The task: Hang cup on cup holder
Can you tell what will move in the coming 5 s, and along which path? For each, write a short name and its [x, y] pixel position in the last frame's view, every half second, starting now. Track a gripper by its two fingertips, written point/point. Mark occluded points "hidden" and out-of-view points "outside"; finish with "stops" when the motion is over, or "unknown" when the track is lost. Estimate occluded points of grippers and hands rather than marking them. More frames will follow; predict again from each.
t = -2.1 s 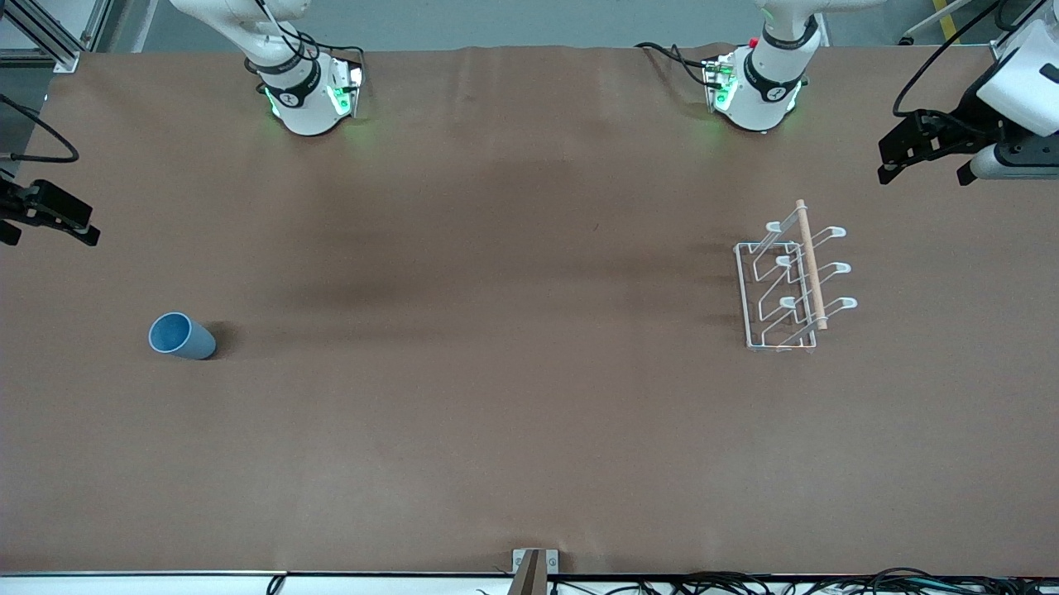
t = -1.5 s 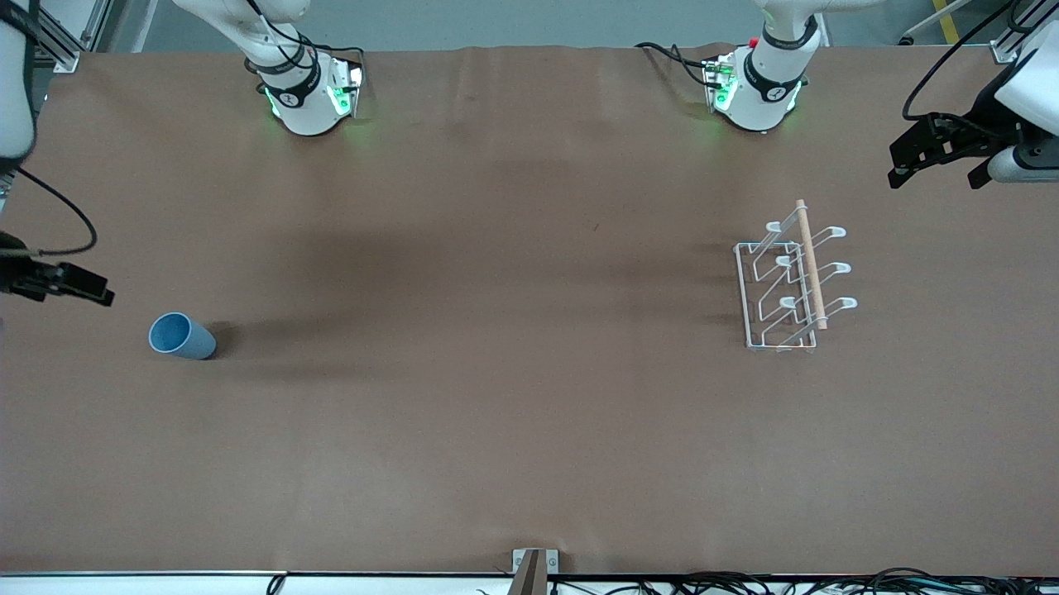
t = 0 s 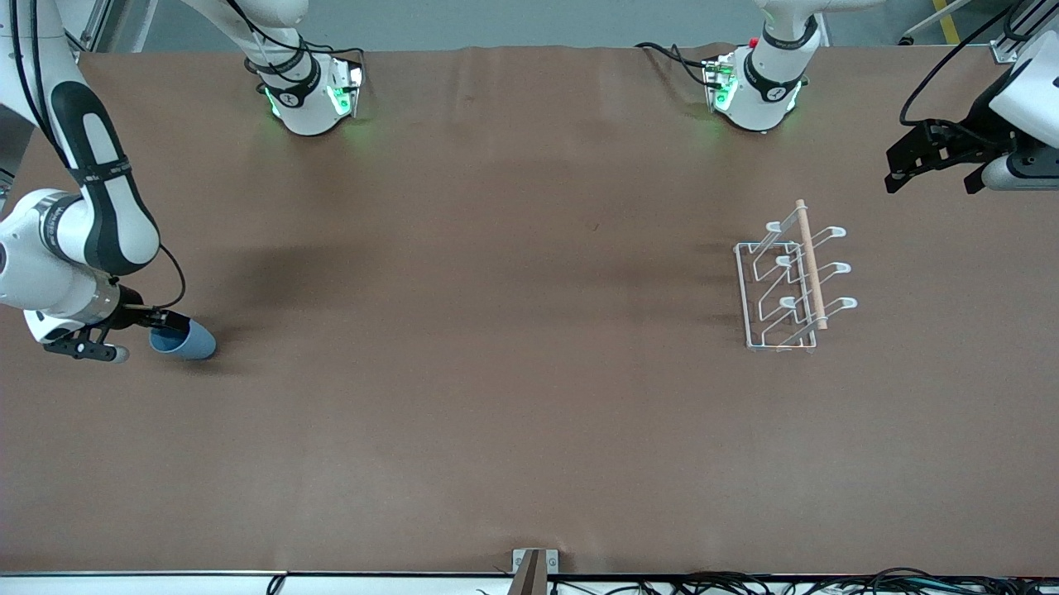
blue cup: [182, 337] [183, 337] [186, 334] [233, 320] [367, 271] [440, 259] [462, 250] [468, 241] stops
robot's left gripper: [890, 188]/[964, 188] [889, 185]/[962, 185] [886, 183]/[960, 183] [883, 182]/[956, 183] [858, 181]/[930, 185] [693, 155]/[757, 180] [580, 141]/[634, 179] [509, 152]/[558, 195] [477, 185]/[525, 230] [467, 204]/[511, 250] [458, 211]/[497, 257]
robot's right gripper: [146, 320]/[184, 327] [164, 328]/[172, 329] [155, 333]/[157, 334] [211, 322]/[214, 322] [351, 277]/[354, 276] [429, 260]/[430, 260] [447, 228]/[448, 227] [457, 242]/[458, 242] stops

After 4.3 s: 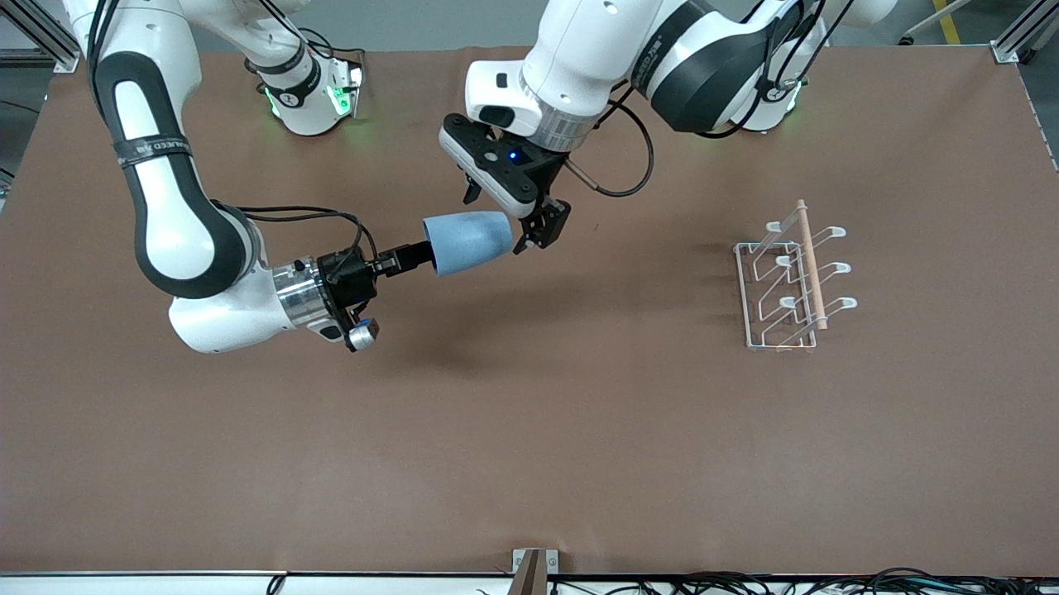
blue cup: [468, 241] [468, 241] [470, 238] [474, 236] [557, 243] [678, 248] [791, 247] [804, 260] [808, 272] [803, 284] [792, 295]
robot's left gripper: [470, 203]/[516, 249] [462, 210]/[502, 257] [455, 219]/[489, 264] [462, 227]/[488, 264] [518, 220]/[543, 254] [671, 235]/[700, 268] [784, 238]/[813, 270] [813, 249]/[830, 283] [817, 260]/[832, 294] [817, 274]/[831, 309] [805, 281]/[817, 316]
robot's right gripper: [457, 240]/[457, 240] [457, 240]/[457, 240] [461, 237]/[461, 236] [462, 236]/[463, 235] [446, 245]/[450, 243] [388, 266]/[403, 265] [287, 281]/[320, 272] [134, 307]/[188, 299] [80, 273]/[143, 264] [40, 260]/[109, 252] [63, 247]/[129, 241]

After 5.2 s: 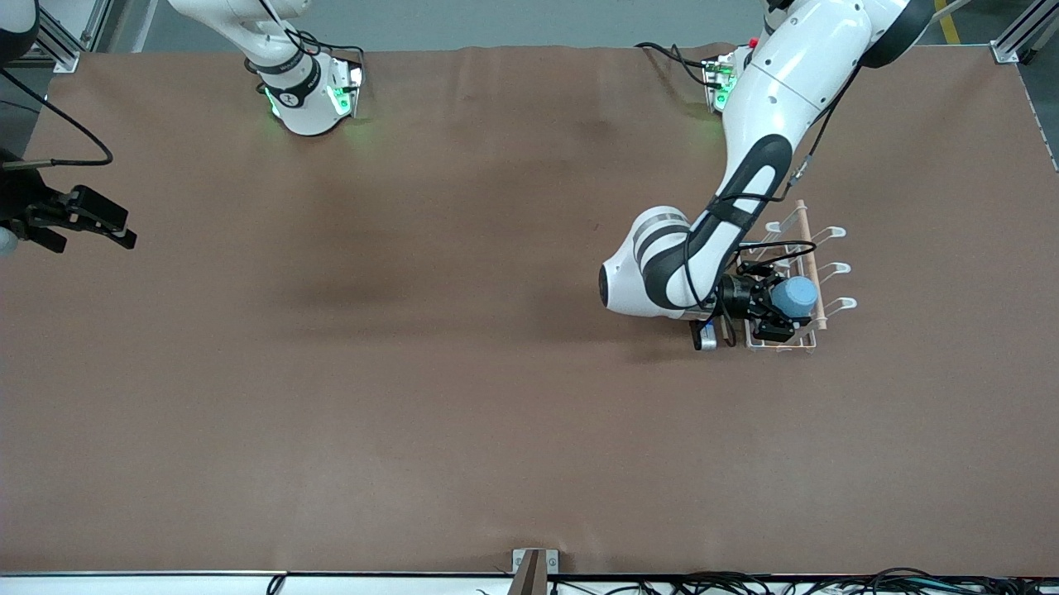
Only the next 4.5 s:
blue cup: [788, 299] [774, 316] stops
robot's left gripper: [801, 285]/[813, 320] [789, 288]/[806, 326] [770, 293]/[805, 324] [802, 278]/[869, 300] [900, 231]/[985, 242] [920, 224]/[1001, 233] [909, 188]/[984, 190] [886, 172]/[959, 175] [885, 176]/[958, 179] [886, 181]/[959, 185]
robot's right gripper: [66, 246]/[130, 243] [68, 246]/[131, 244] [58, 242]/[123, 246] [50, 226]/[117, 230] stops

